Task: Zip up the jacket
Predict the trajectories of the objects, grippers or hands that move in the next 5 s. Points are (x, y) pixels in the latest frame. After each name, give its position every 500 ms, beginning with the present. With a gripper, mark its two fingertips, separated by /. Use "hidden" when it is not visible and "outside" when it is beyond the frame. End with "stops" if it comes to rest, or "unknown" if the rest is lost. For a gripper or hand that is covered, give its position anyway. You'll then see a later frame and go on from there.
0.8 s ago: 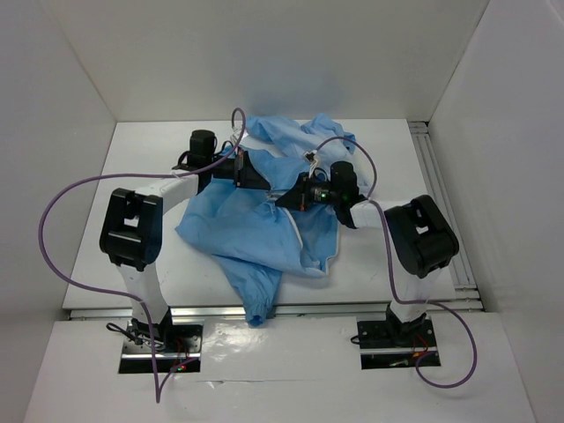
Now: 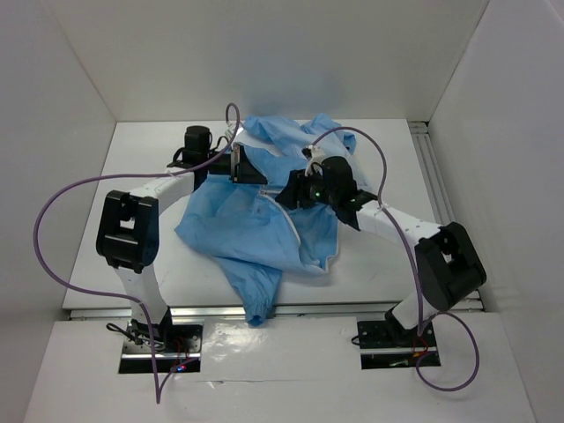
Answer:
robot's right gripper: (276, 199)/(288, 195) (259, 190)/(275, 188) (253, 189)/(271, 188) (253, 190)/(269, 189) (255, 188)/(266, 187) (257, 189)/(268, 188) (261, 189)/(264, 188) (264, 191)/(267, 191) (266, 192)/(266, 192) (272, 191)/(272, 191) (278, 190)/(278, 190)

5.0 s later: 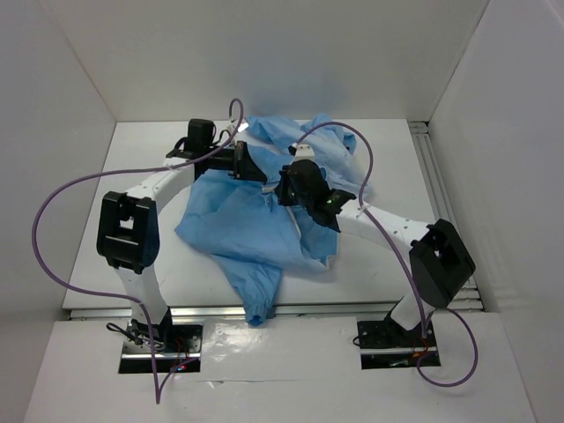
light blue jacket: (269, 208) (270, 207) (270, 207) (270, 207) (269, 207) (266, 205) (258, 196) (246, 184) (236, 172) (251, 186) (268, 195)
robot's left gripper: (266, 178)/(266, 178) (261, 176)/(270, 177) (265, 185)/(275, 186) (274, 184)/(279, 185) (276, 181)/(276, 181) (238, 150)/(238, 150) (204, 125)/(204, 125) (168, 98)/(168, 98) (123, 70)/(123, 70) (143, 123)/(143, 123) (137, 131)/(153, 113)
robot's right gripper: (278, 190)/(278, 190) (291, 188)/(291, 188) (290, 188)/(290, 188) (289, 189)/(289, 189) (288, 188)/(288, 188) (286, 180)/(286, 180) (303, 173)/(303, 173) (338, 179)/(338, 179) (359, 143)/(359, 143) (376, 162)/(376, 162) (375, 147)/(388, 151)

